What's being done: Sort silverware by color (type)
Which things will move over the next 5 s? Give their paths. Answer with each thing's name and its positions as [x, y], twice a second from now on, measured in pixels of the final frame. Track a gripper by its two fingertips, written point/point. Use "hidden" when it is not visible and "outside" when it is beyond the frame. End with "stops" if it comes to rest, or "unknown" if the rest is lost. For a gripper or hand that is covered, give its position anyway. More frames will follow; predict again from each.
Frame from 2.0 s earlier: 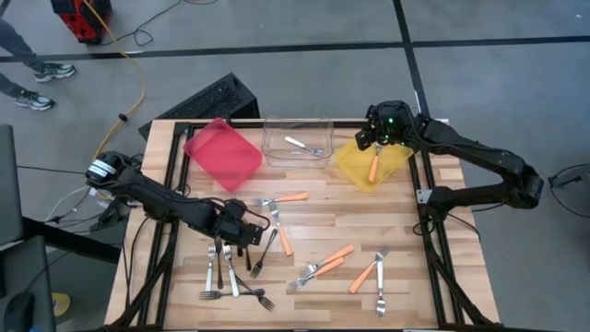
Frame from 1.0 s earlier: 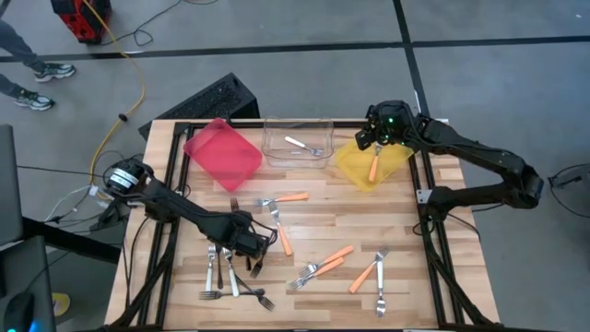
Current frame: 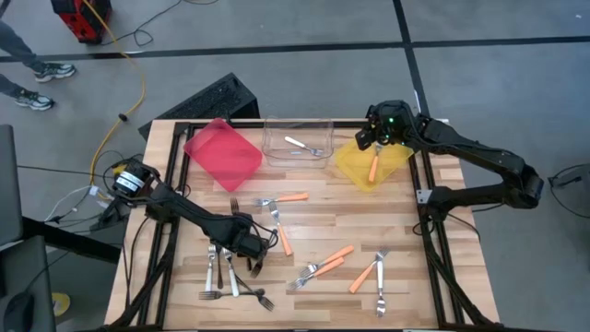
dark metal fork: [248, 244] [250, 243] [261, 219] [263, 192] [255, 181] [249, 171] [245, 162] [247, 159] [252, 160] [258, 162] [260, 162]
robot's left gripper: [244, 244]/[249, 245] [252, 243]/[252, 243] [262, 216]/[262, 216] [263, 193]/[263, 193] [255, 183]/[255, 183] [249, 174]/[249, 174] [246, 161]/[246, 161] [251, 162]/[251, 162] [256, 166]/[256, 166] [258, 168]/[258, 168] [249, 167]/[252, 172]
robot's right gripper: [360, 125]/[368, 120] [358, 127]/[366, 122] [345, 131]/[351, 125] [316, 142]/[318, 132] [288, 153]/[288, 140] [261, 157]/[262, 143] [253, 151]/[258, 139] [253, 149]/[259, 137] [255, 149]/[262, 138] [259, 145]/[260, 143] [262, 142]/[262, 142]

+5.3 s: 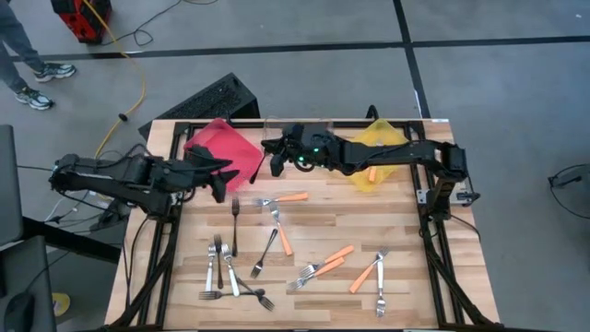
dark metal fork: [261, 161] [242, 158] [232, 156] [234, 157] [235, 158] [235, 155] [235, 161] [232, 157] [230, 155] stops
robot's left gripper: [231, 162]/[237, 170] [214, 153]/[219, 160] [209, 151]/[215, 158] stops
robot's right gripper: [263, 141]/[263, 141] [243, 135]/[243, 135] [227, 138]/[227, 138] [230, 138]/[230, 138] [234, 139]/[234, 139] [234, 137]/[234, 137] [233, 144]/[233, 144] [229, 143]/[231, 141] [225, 147]/[232, 139] [220, 143]/[226, 135] [213, 133]/[219, 124]

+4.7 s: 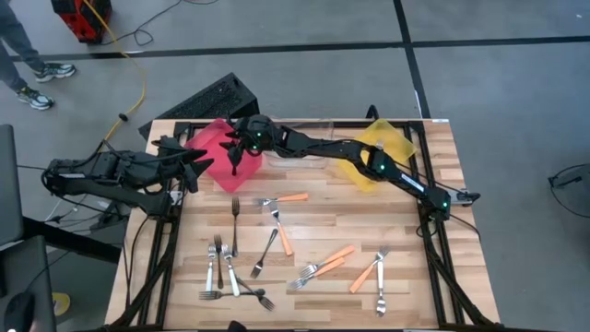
robot's left gripper: [207, 152]/[213, 160] [207, 153]/[213, 160] [208, 156]/[214, 163] [209, 156]/[215, 163] [215, 156]/[220, 163] [239, 206]/[240, 215] [245, 205]/[247, 215] [236, 218]/[238, 227] [220, 231]/[224, 241] [211, 241]/[215, 251] [211, 240]/[215, 250]
robot's right gripper: [220, 143]/[226, 134] [213, 131]/[219, 121] [245, 87]/[253, 74] [346, 55]/[355, 37] [400, 97]/[404, 76] [410, 126]/[411, 107] [456, 127]/[456, 109] [435, 147]/[436, 131] stops

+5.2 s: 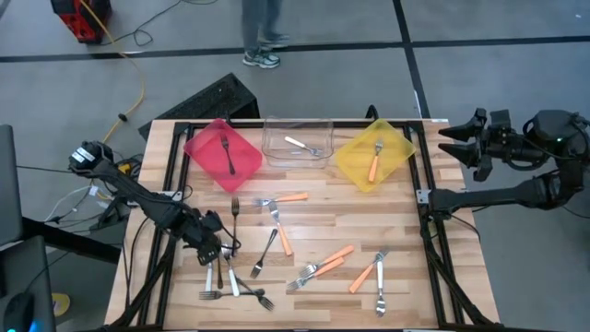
robot's left gripper: [208, 239]/[213, 249] [212, 232]/[217, 244] [214, 239]/[219, 249] [214, 236]/[220, 246] [213, 236]/[220, 245] [213, 236]/[221, 245] [212, 239]/[219, 248] [210, 241]/[217, 251] [217, 242]/[222, 251] [219, 239]/[224, 247] [212, 239]/[217, 249]

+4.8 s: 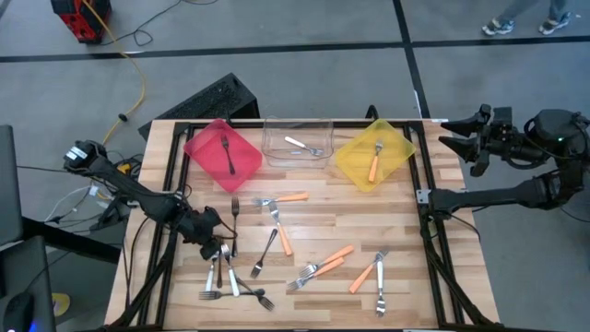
white-handled fork: [212, 268] [211, 269] [209, 273] [206, 275] [215, 264] [225, 253] [242, 226] [255, 207] [269, 188] [277, 185] [281, 181]
robot's left gripper: [213, 240]/[218, 249] [213, 240]/[217, 250] [219, 249]/[219, 249] [219, 248]/[219, 248] [219, 236]/[219, 236] [223, 226]/[223, 226] [232, 200]/[232, 200] [241, 172]/[241, 172] [253, 165]/[253, 165] [267, 165]/[267, 165] [267, 160]/[267, 160]
robot's right gripper: [436, 138]/[438, 125] [436, 138]/[438, 125] [435, 139]/[438, 127] [435, 139]/[438, 126] [435, 139]/[438, 126] [435, 139]/[438, 126] [413, 150]/[417, 138] [367, 159]/[372, 148] [311, 162]/[314, 152] [288, 178]/[292, 167] [274, 185]/[277, 173]

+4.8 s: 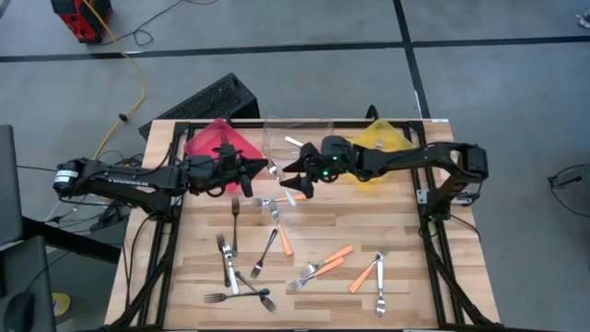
white-handled fork: [281, 183] [281, 180] [282, 175] [286, 164] [295, 146] [303, 139] [306, 145] [307, 150] stops
robot's left gripper: [267, 161]/[267, 161] [267, 158]/[267, 158] [267, 158]/[267, 158] [261, 150]/[266, 156] [246, 136]/[253, 142] [240, 133]/[248, 138] [237, 132]/[245, 135] [234, 129]/[243, 132] [247, 157]/[251, 165] [251, 163]/[254, 173] [244, 168]/[246, 179]
robot's right gripper: [279, 183]/[282, 171] [273, 186]/[275, 177] [276, 183]/[276, 181] [281, 172]/[281, 171] [288, 148]/[289, 147] [296, 138]/[296, 136] [302, 147]/[302, 145] [305, 152]/[308, 147] [299, 136]/[302, 126] [330, 96]/[335, 82] [397, 127]/[402, 114]

